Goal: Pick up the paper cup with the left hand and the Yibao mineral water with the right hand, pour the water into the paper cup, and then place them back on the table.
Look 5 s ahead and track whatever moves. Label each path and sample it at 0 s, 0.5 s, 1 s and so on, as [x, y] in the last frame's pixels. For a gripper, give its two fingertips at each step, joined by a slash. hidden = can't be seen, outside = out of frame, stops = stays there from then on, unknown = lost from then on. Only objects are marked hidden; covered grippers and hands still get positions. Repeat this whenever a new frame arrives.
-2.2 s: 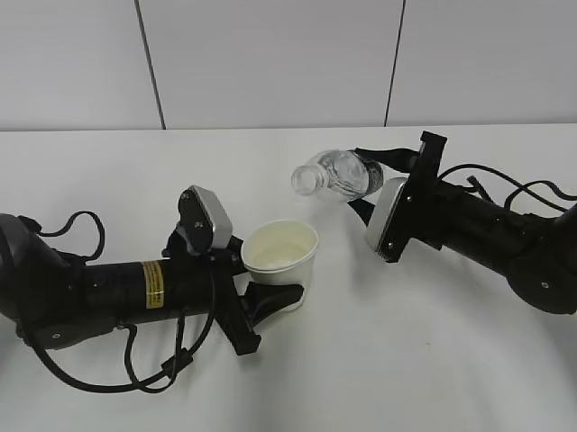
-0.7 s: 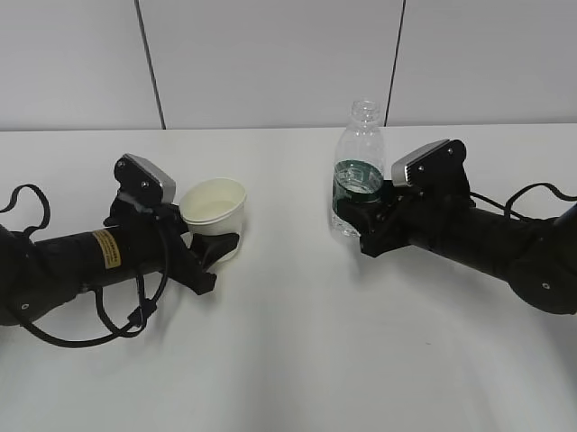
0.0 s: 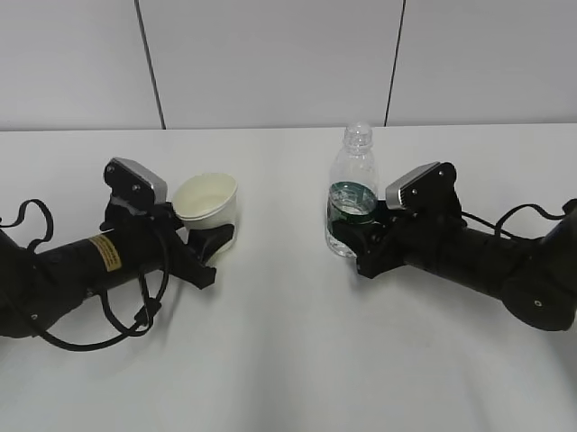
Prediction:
robot's left gripper: [206, 213]/[228, 229] [205, 217]/[227, 234] [201, 216]/[228, 237] [197, 221]/[224, 240] [189, 222]/[217, 241] [183, 233]/[211, 252] [166, 238]/[195, 257] [148, 237]/[178, 256] [108, 221]/[142, 237] [49, 219]/[90, 234] outside/[39, 253]
robot's right gripper: [340, 226]/[363, 210] [339, 229]/[362, 212] [336, 231]/[365, 210] [336, 235]/[366, 211] [340, 236]/[370, 212] [346, 245]/[377, 222] [348, 248]/[379, 226] [359, 256]/[392, 235] [375, 257]/[410, 236] [397, 240]/[436, 221] [445, 214]/[491, 196]

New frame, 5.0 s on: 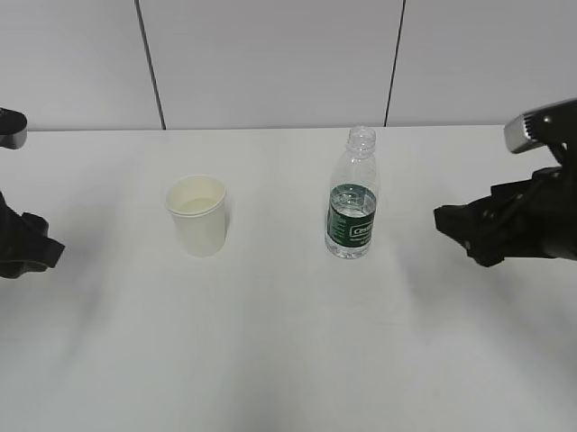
robot's left gripper: outside/[43, 254] outside outside outside outside outside stops
robot's right gripper: [441, 217]/[486, 199] [487, 173]/[541, 157] [509, 140]/[567, 127] [516, 129]/[575, 116] [532, 111]/outside [553, 90]/outside [558, 86]/outside [557, 88]/outside [548, 99]/outside [519, 142]/[575, 109] [479, 189]/[522, 158]

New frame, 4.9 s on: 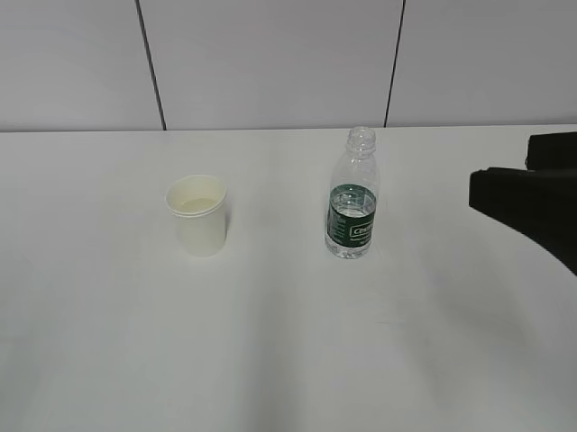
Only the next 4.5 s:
robot's right gripper: [481, 185]/[526, 155] [490, 172]/[538, 145] outside outside outside outside stops

